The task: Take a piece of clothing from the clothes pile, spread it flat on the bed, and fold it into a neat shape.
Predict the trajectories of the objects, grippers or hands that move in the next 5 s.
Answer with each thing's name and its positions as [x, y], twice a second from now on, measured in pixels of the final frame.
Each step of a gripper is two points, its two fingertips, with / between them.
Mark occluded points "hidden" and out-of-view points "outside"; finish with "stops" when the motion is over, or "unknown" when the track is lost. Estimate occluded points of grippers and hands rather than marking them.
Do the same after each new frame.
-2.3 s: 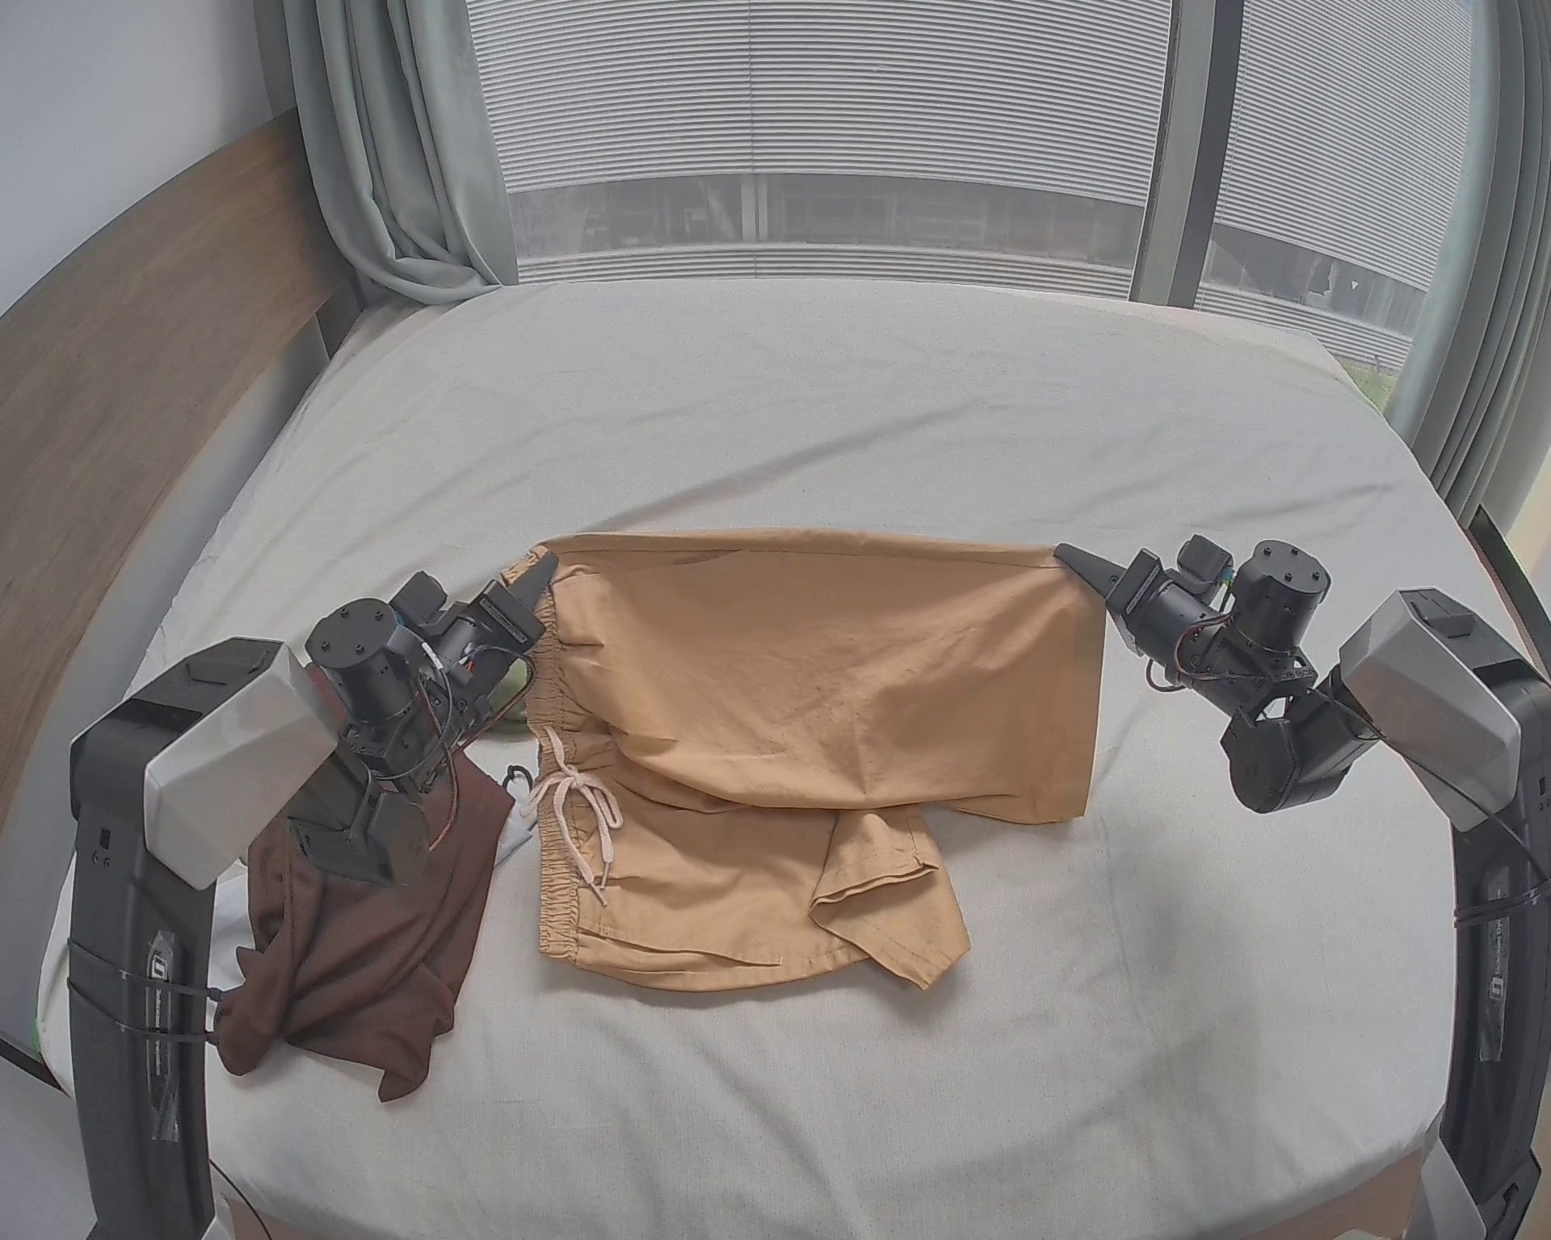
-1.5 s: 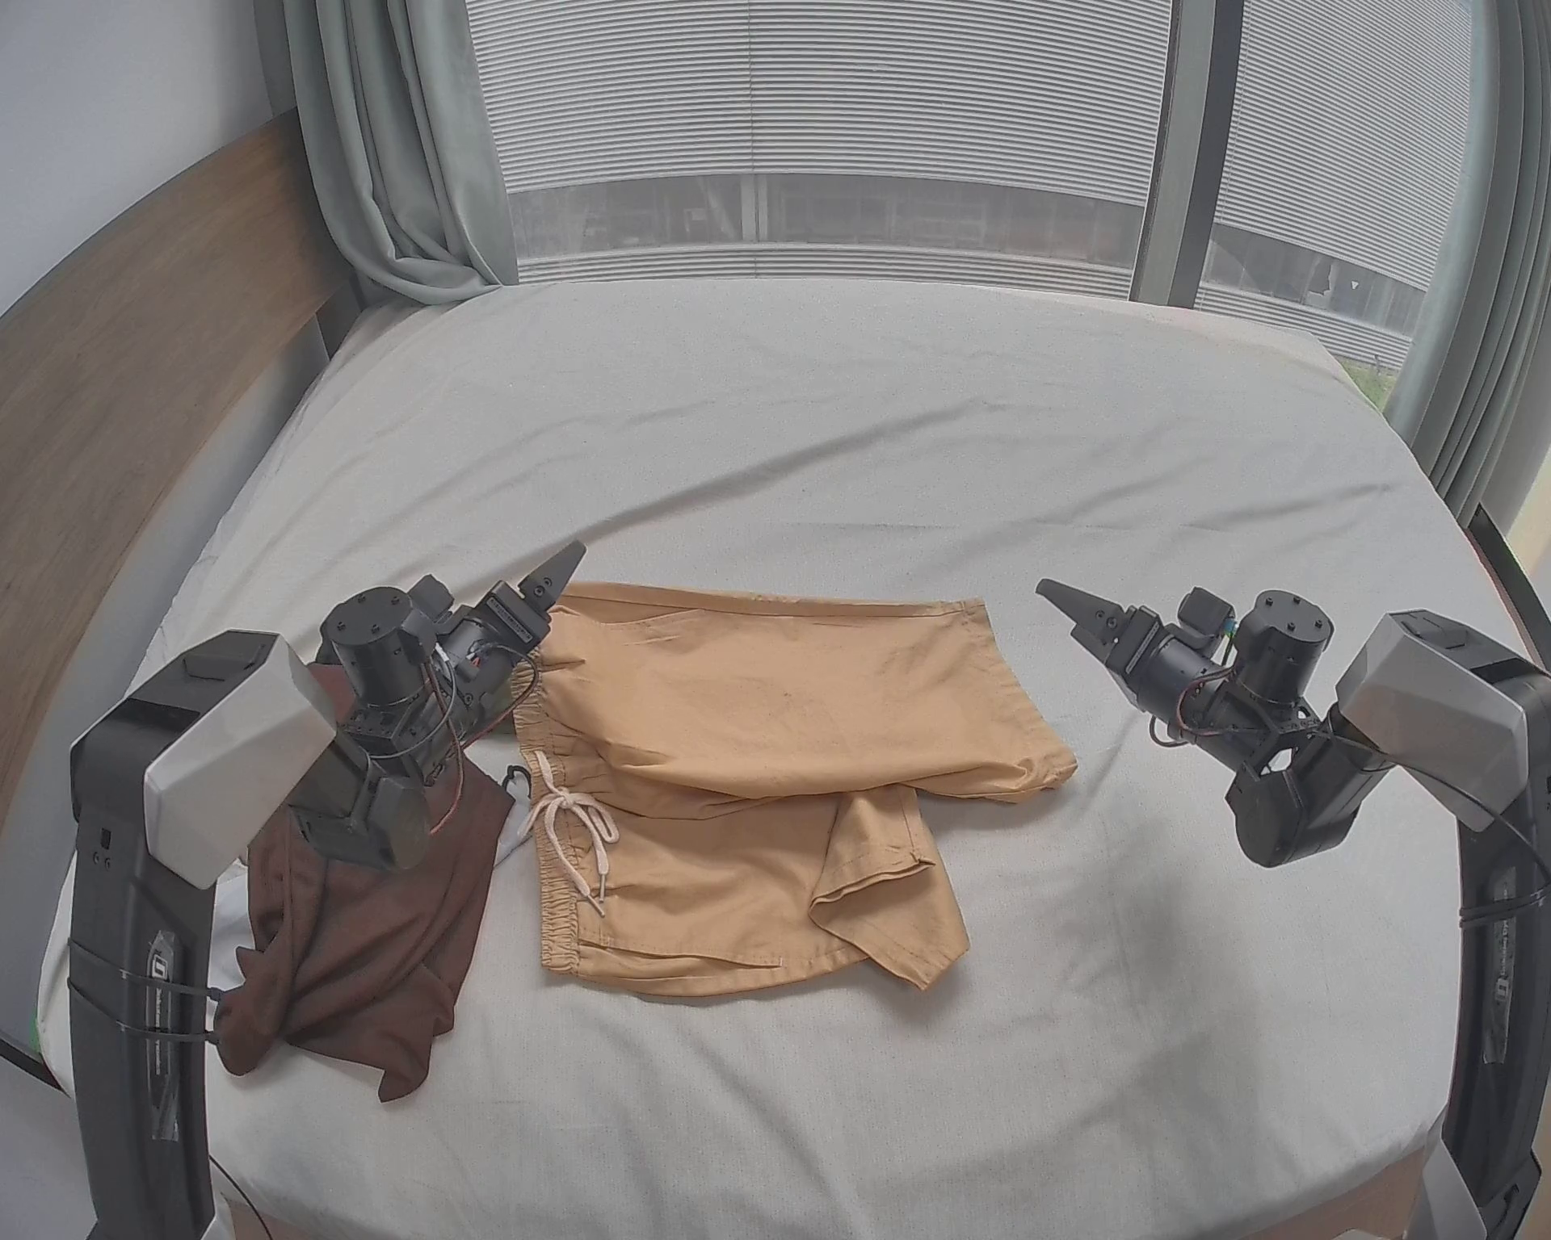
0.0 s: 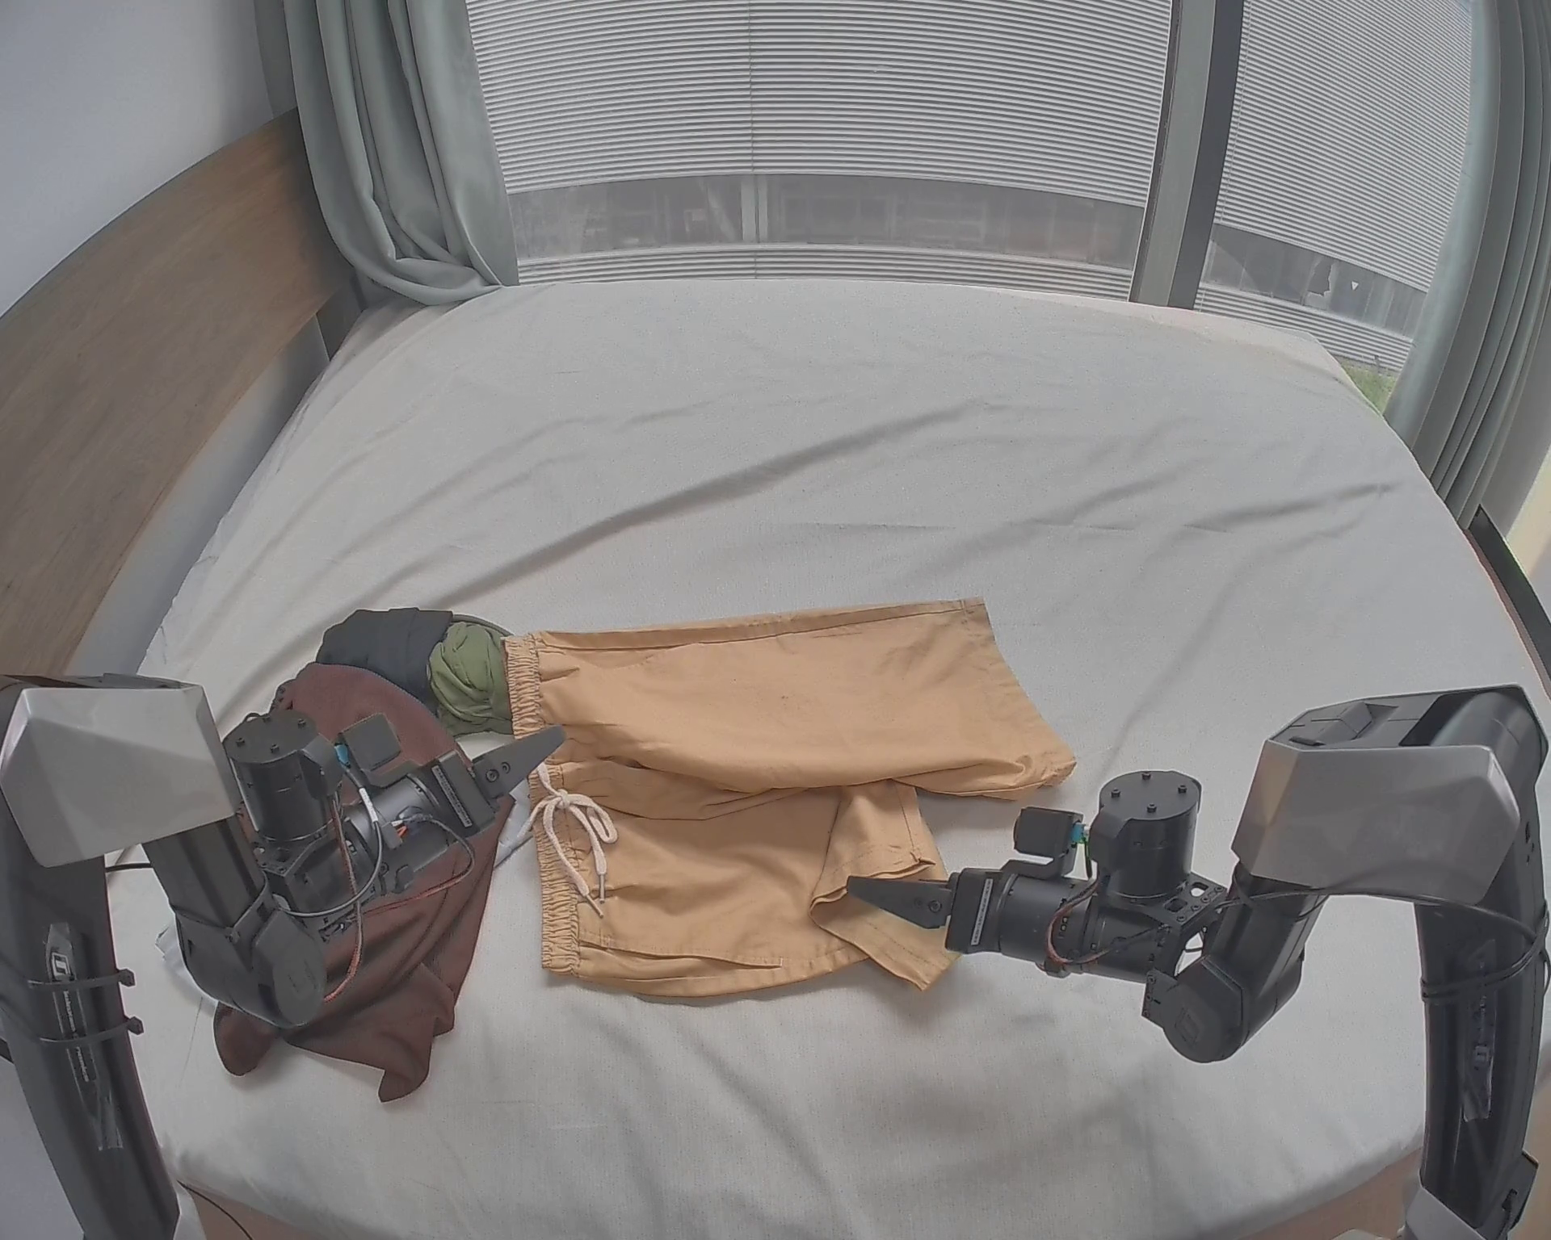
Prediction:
tan drawstring shorts: [761, 790] [761, 790] [761, 790] [761, 790] [771, 793] [788, 799] stops
robot's left gripper: [497, 761]/[558, 732] [495, 765]/[556, 736] [496, 767]/[557, 737] [496, 764]/[557, 734] [499, 766]/[560, 737] [501, 770]/[561, 741] [499, 771]/[560, 742] [499, 775]/[559, 746] [502, 785]/[562, 756] [494, 807]/[554, 776] [497, 846]/[558, 814]
robot's right gripper: [854, 876]/[923, 878] [829, 896]/[901, 897] [813, 868]/[887, 873] [847, 849]/[860, 851] [956, 830]/[960, 831] [1056, 783]/[1059, 784] [1061, 767]/[1064, 768] [1065, 764]/[1069, 765] [1046, 750]/[1112, 772] [1061, 783]/[1131, 800] [1045, 797]/[1116, 807]

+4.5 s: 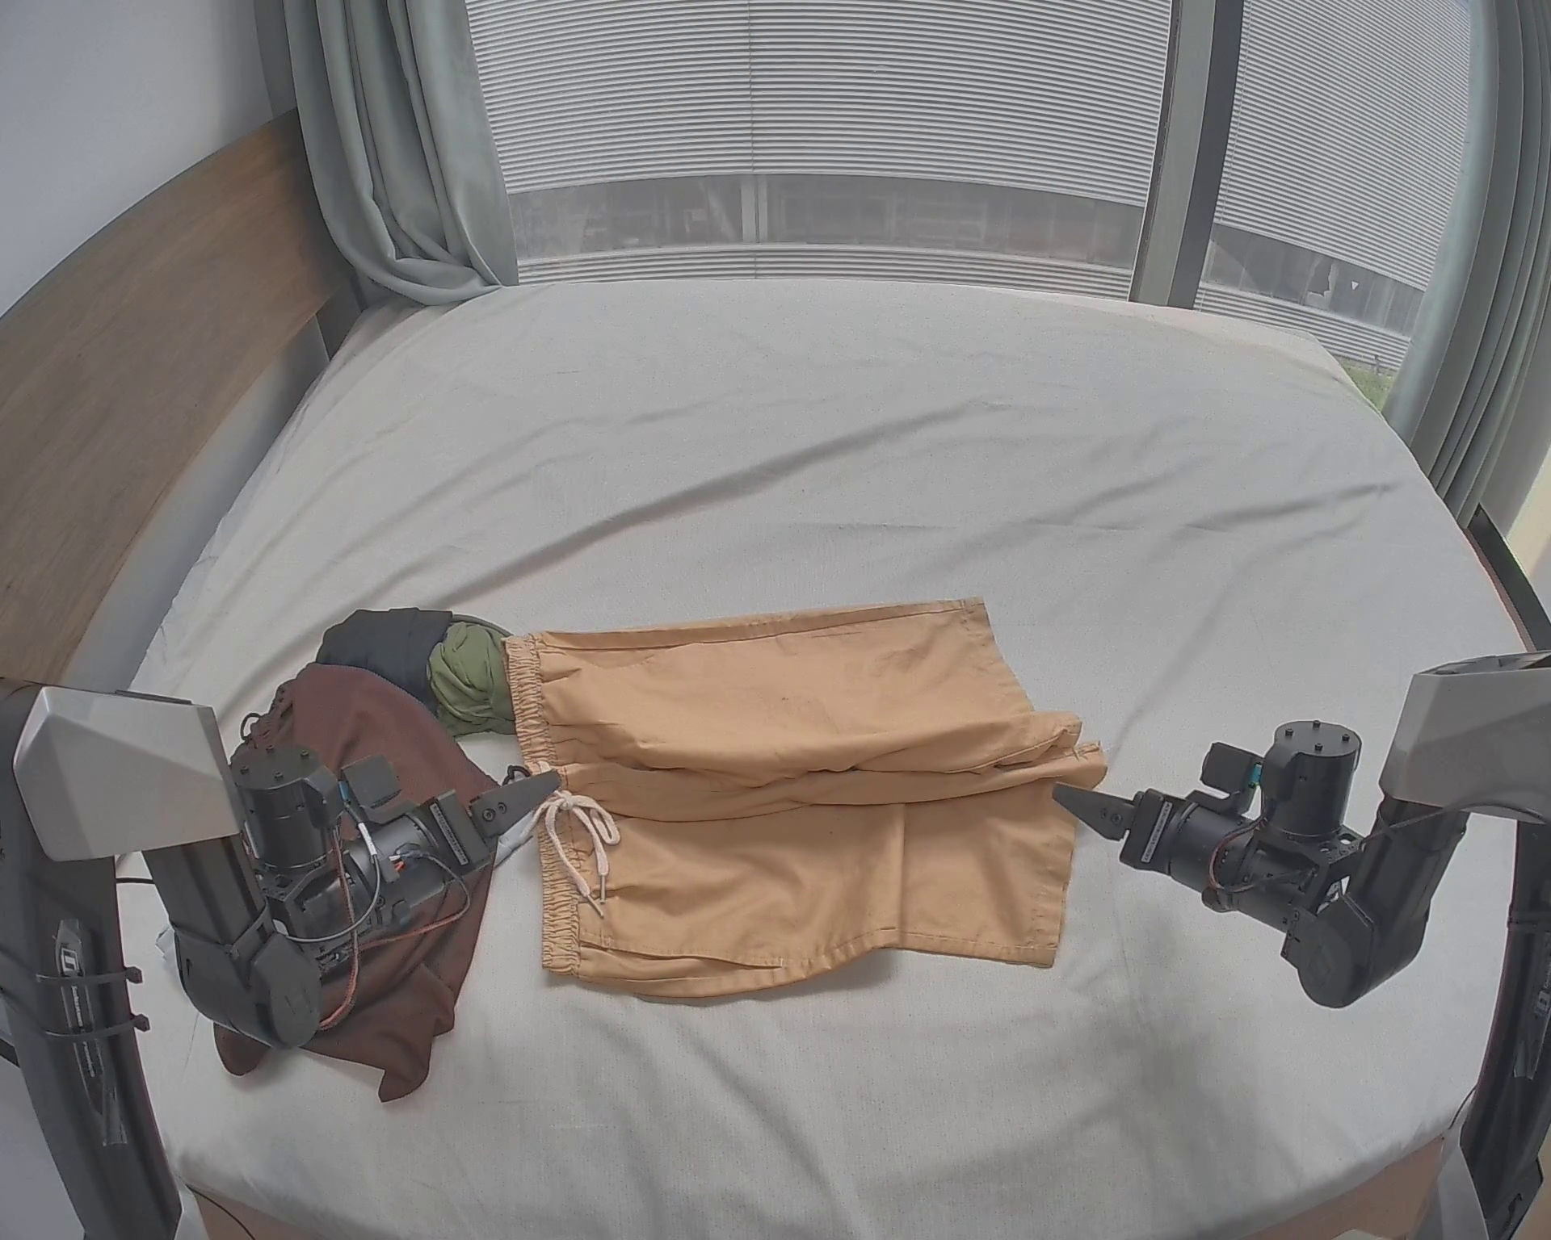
robot's left gripper: [494, 807]/[554, 776] [497, 846]/[558, 814] [513, 901]/[576, 871] [532, 943]/[599, 917] [549, 948]/[617, 924] [556, 949]/[614, 929] [581, 939]/[587, 937] stops
robot's right gripper: [1061, 783]/[1131, 800] [1045, 797]/[1116, 807] [1043, 799]/[1114, 808] [1040, 806]/[1111, 815] [1042, 804]/[1113, 813] [1044, 801]/[1114, 811] [1043, 821]/[1115, 830] [1036, 908]/[1111, 907] [1004, 924]/[1072, 939] [1001, 937]/[1038, 945] [1022, 945]/[1027, 946]

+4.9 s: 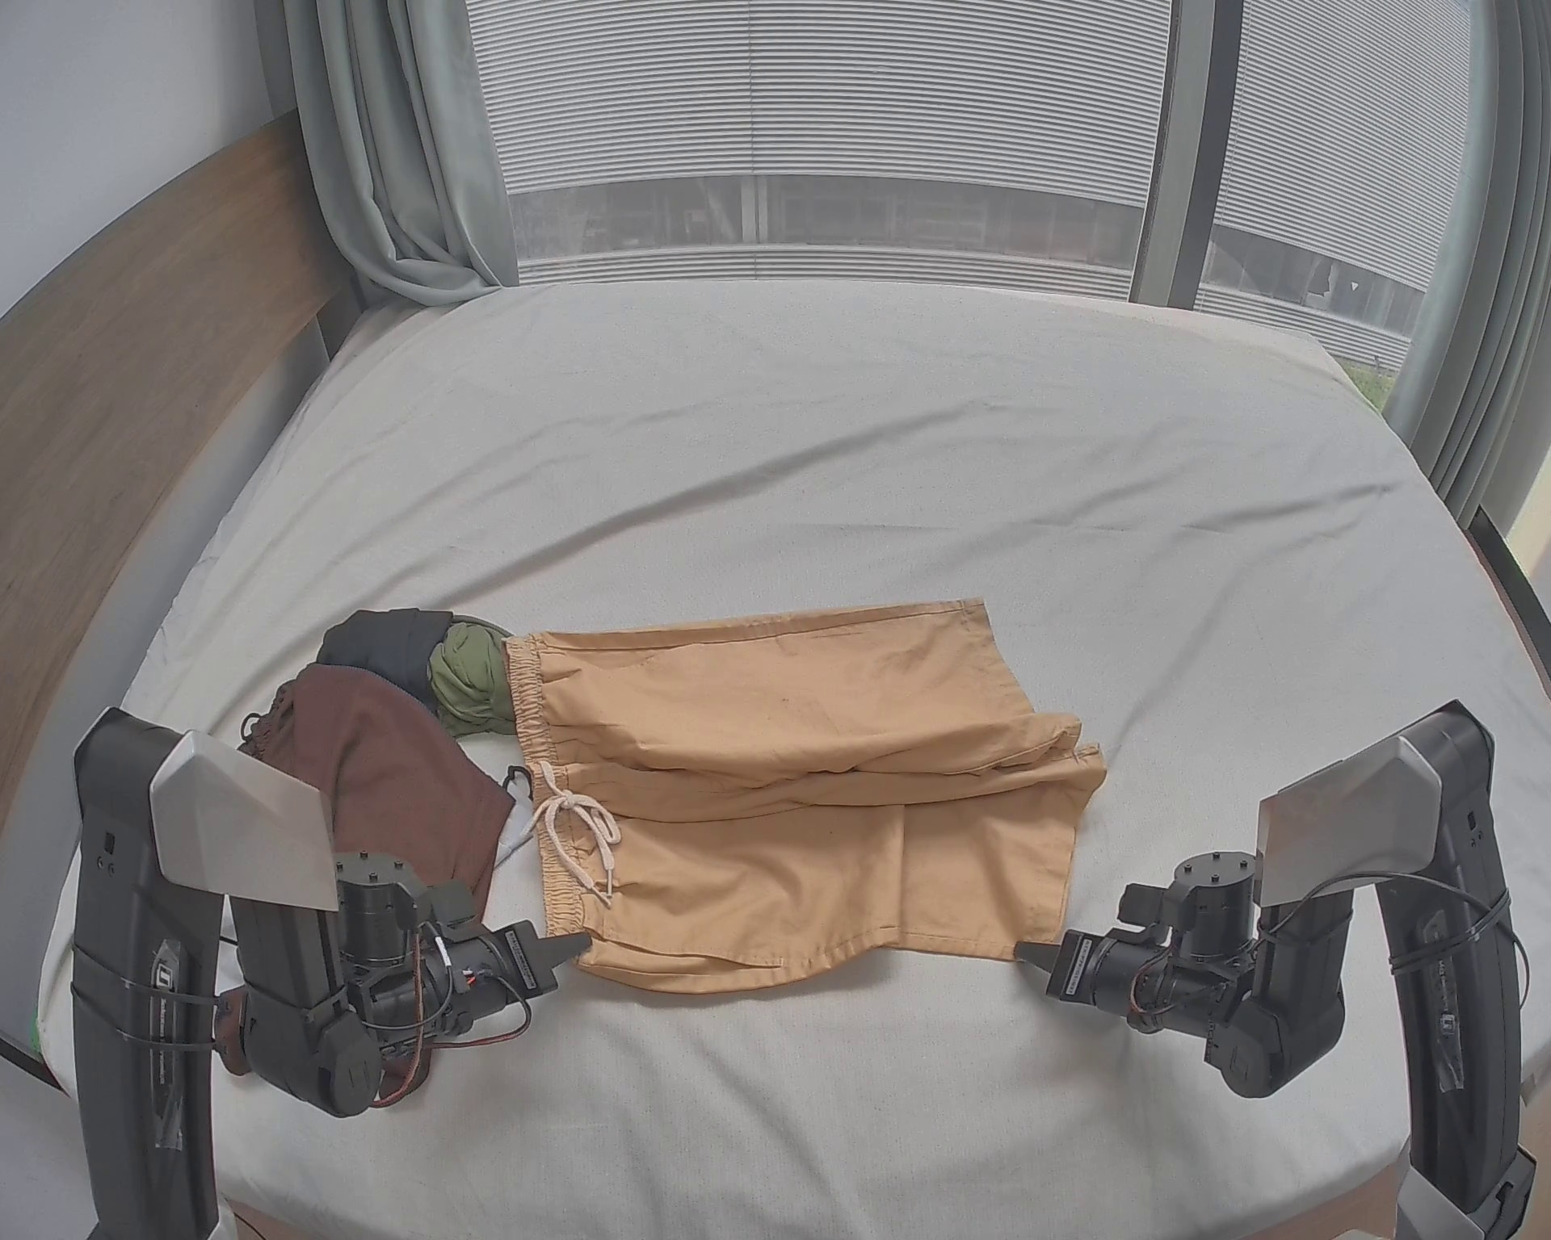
tan drawstring shorts: [792, 799] [797, 823] [802, 848] [807, 872] [808, 889] [809, 907] [809, 902] [808, 891] [803, 875] [796, 851] [791, 826]
robot's left gripper: [582, 938]/[587, 936] [567, 952]/[573, 951] [516, 981]/[522, 980] [509, 1032]/[515, 1032] [515, 1061]/[521, 1062] [515, 1122]/[521, 1123] [517, 1093]/[524, 1095] [530, 1029]/[535, 1029] [535, 992]/[541, 991] [537, 959]/[542, 957] [530, 922]/[535, 919]
robot's right gripper: [1021, 942]/[1025, 943] [1056, 975]/[1060, 975] [1102, 1001]/[1106, 1001] [1113, 1031]/[1117, 1030] [1121, 1048]/[1125, 1047] [1122, 1080]/[1127, 1079] [1127, 1056]/[1132, 1054] [1117, 1021]/[1122, 1020] [1117, 962]/[1121, 961] [1114, 879]/[1118, 879] [1114, 827]/[1118, 827]

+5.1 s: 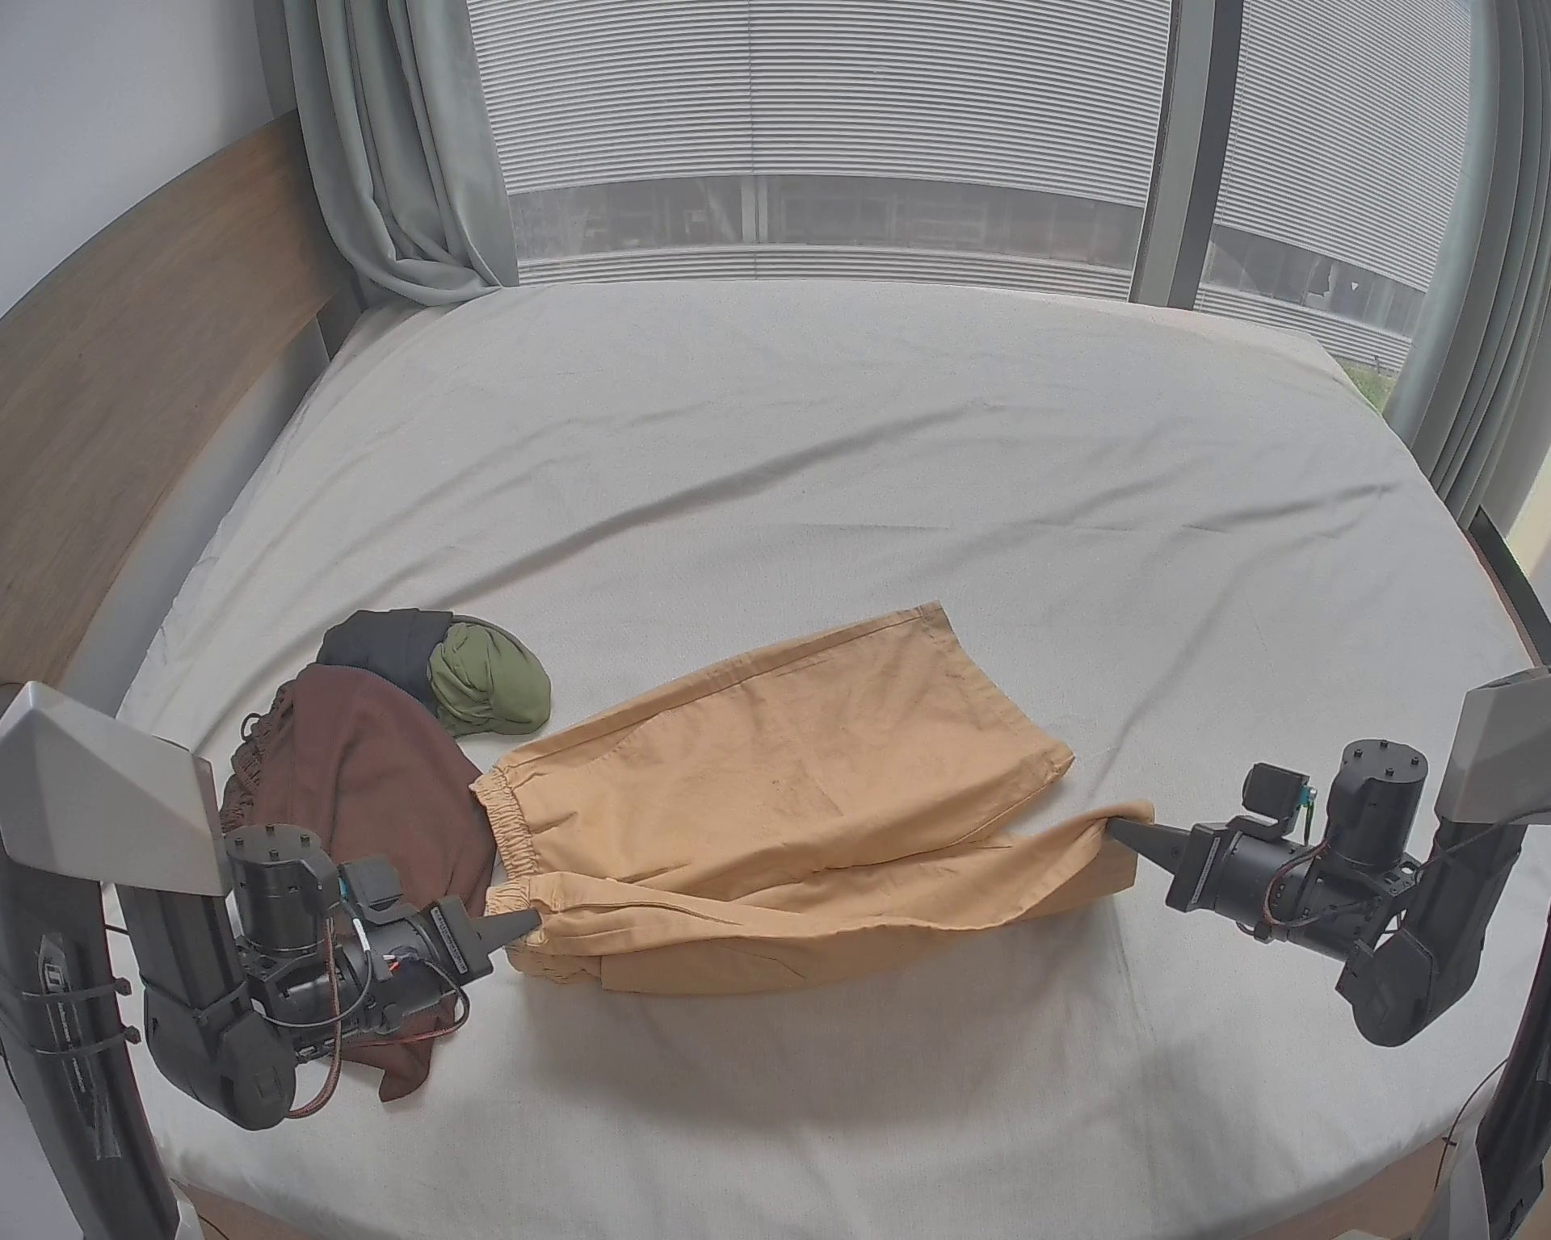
tan drawstring shorts: [790, 821] [792, 808] [794, 795] [795, 782] [791, 774] [788, 767] [786, 766] [784, 767] [781, 768] [775, 770] [768, 772]
robot's left gripper: [530, 918]/[535, 915] [524, 888]/[528, 885] [516, 866]/[520, 862] [509, 847]/[514, 843] [505, 829]/[509, 824] [496, 813]/[500, 808] [493, 795]/[497, 790] [496, 795]/[500, 790] [487, 786]/[491, 781] [462, 792]/[489, 754] [448, 785]/[496, 716]
robot's right gripper: [1114, 819]/[1118, 819] [1101, 758]/[1104, 758] [1101, 699]/[1105, 700] [1087, 631]/[1091, 633] [1067, 604]/[1071, 605] [1041, 582]/[1045, 583] [1008, 572]/[1012, 574] [996, 587]/[1000, 588] [992, 593]/[996, 594] [967, 575]/[1019, 593] [971, 603]/[1039, 626]

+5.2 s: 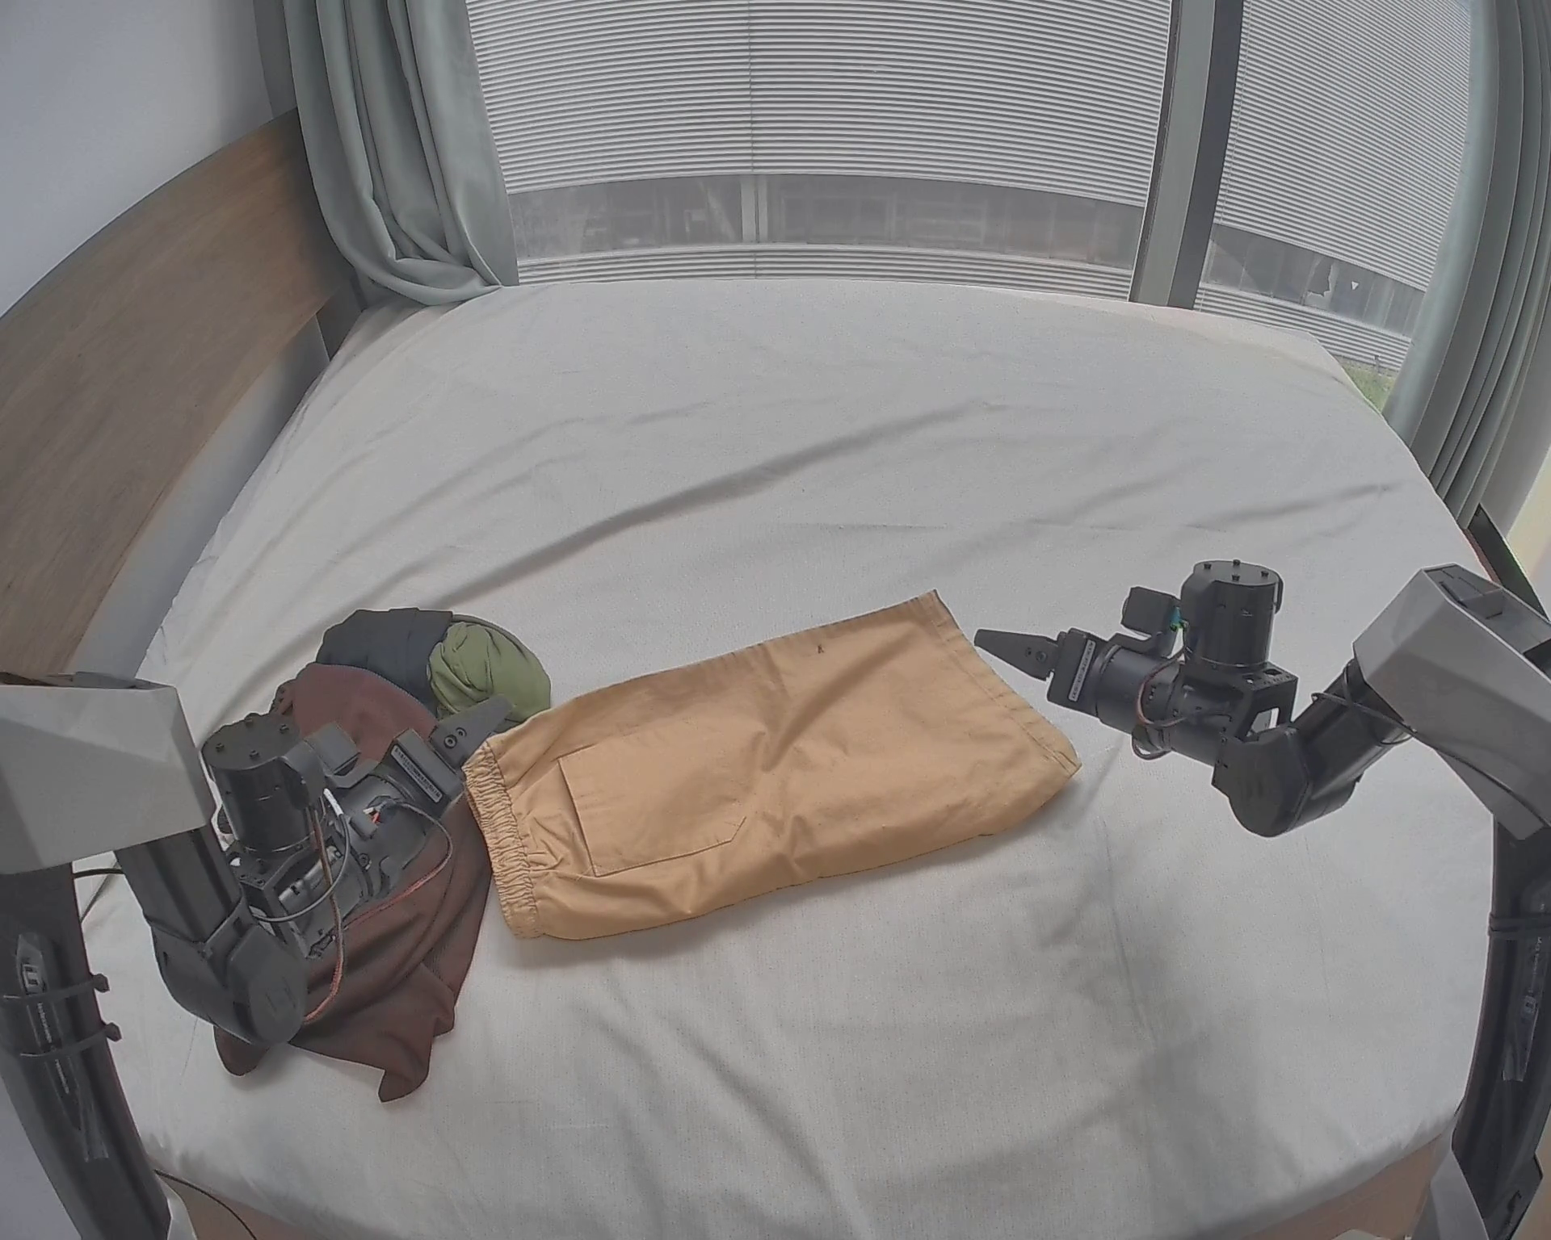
tan drawstring shorts: [766, 773] [766, 773] [766, 773] [766, 773] [766, 773] [766, 773] [766, 773] [766, 773] [769, 775] [793, 799] [831, 836]
robot's left gripper: [457, 774]/[506, 705] [472, 721]/[527, 670] [427, 710]/[503, 693] [402, 749]/[487, 754] [407, 776]/[490, 778] [405, 782]/[487, 784] [407, 788]/[489, 789] [404, 788]/[485, 788] [404, 788]/[485, 787] [405, 789]/[485, 785] [411, 799]/[490, 794]
robot's right gripper: [982, 632]/[1050, 657] [1025, 639]/[1082, 669] [1027, 676]/[1083, 703] [1008, 728]/[1065, 753] [991, 775]/[1049, 799] [973, 804]/[1032, 826] [933, 809]/[995, 829] [894, 800]/[959, 819] [918, 806]/[931, 811] [935, 822]/[940, 824] [985, 883]/[990, 884]

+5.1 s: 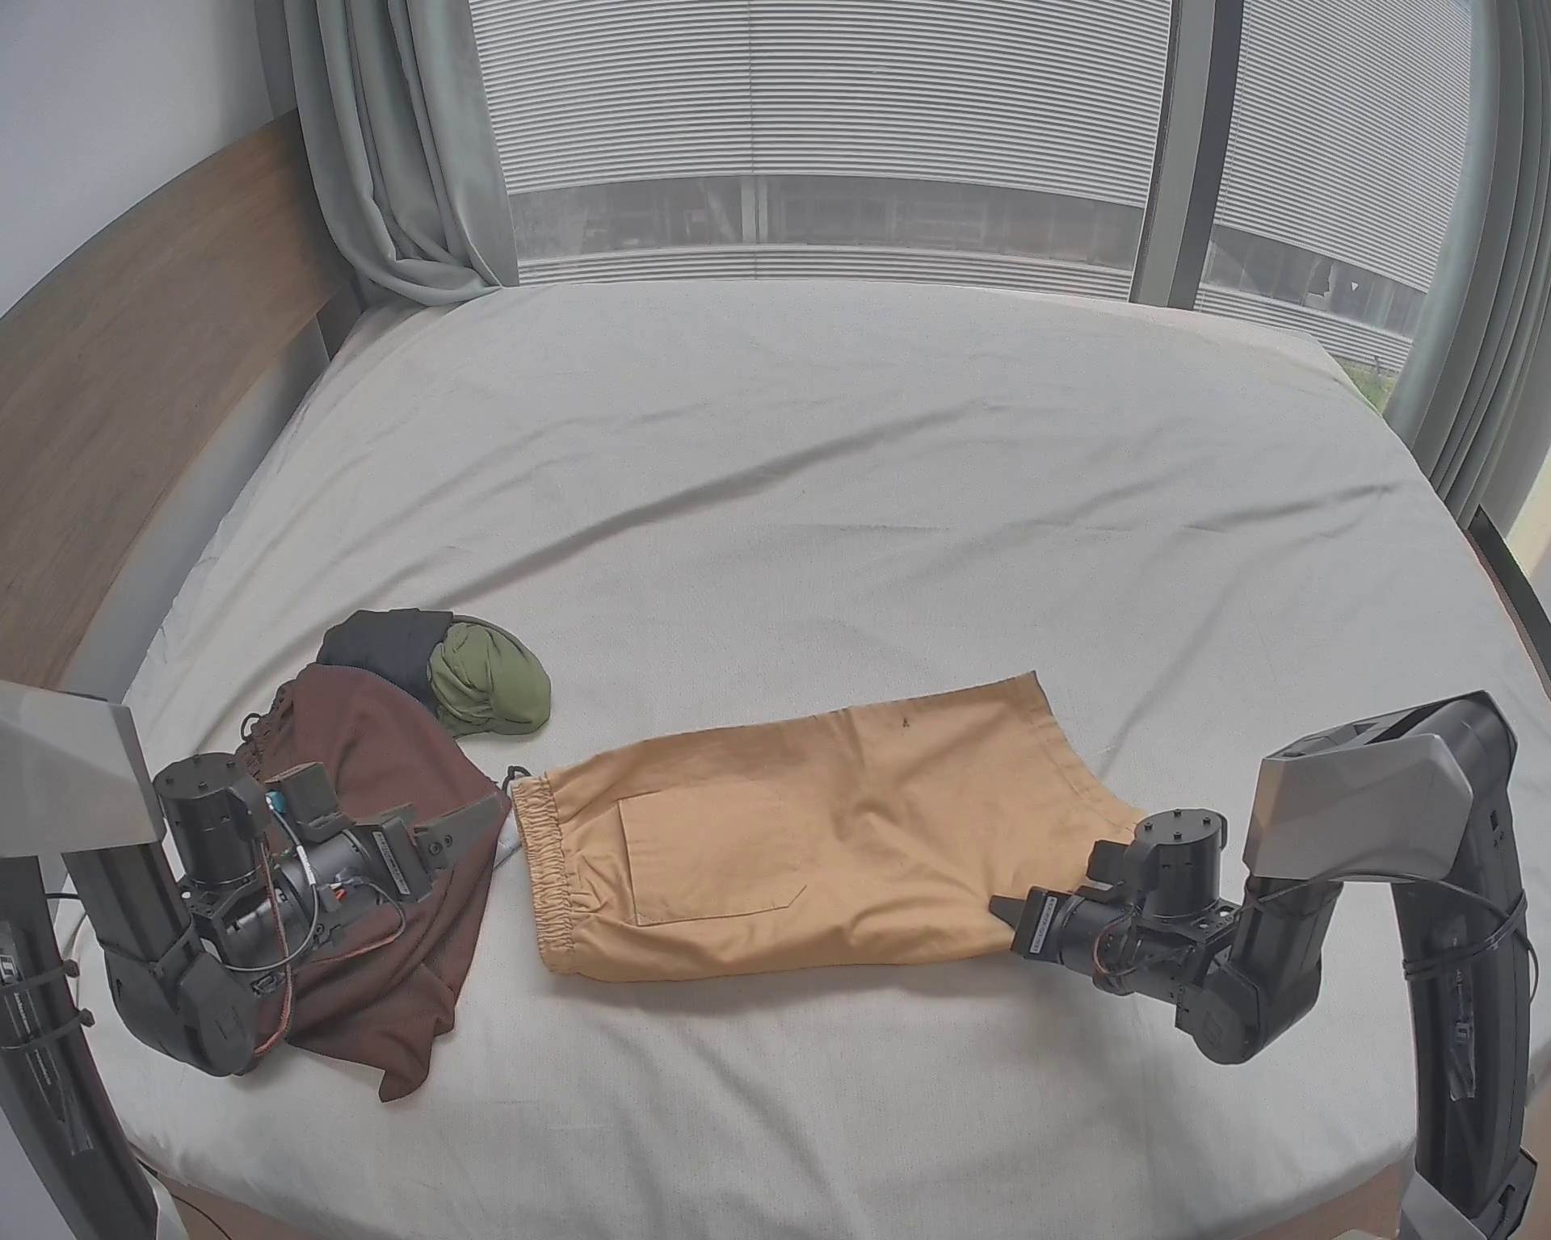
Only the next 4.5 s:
tan drawstring shorts: [838, 843] [875, 886] [882, 901] stops
robot's left gripper: [414, 805]/[493, 799] [439, 842]/[518, 838] [473, 853]/[550, 845] [489, 844]/[562, 827] [515, 867]/[587, 848] [526, 902]/[598, 883] [554, 935]/[624, 910] [571, 944]/[641, 921] [598, 945]/[667, 920] [625, 924]/[693, 894]
robot's right gripper: [995, 897]/[1001, 898] [1042, 950]/[1048, 951] [1037, 965]/[1076, 971] [994, 1058]/[1081, 1052] [946, 1035]/[1028, 1017] [959, 968]/[1031, 950] [976, 950]/[1046, 937] stops

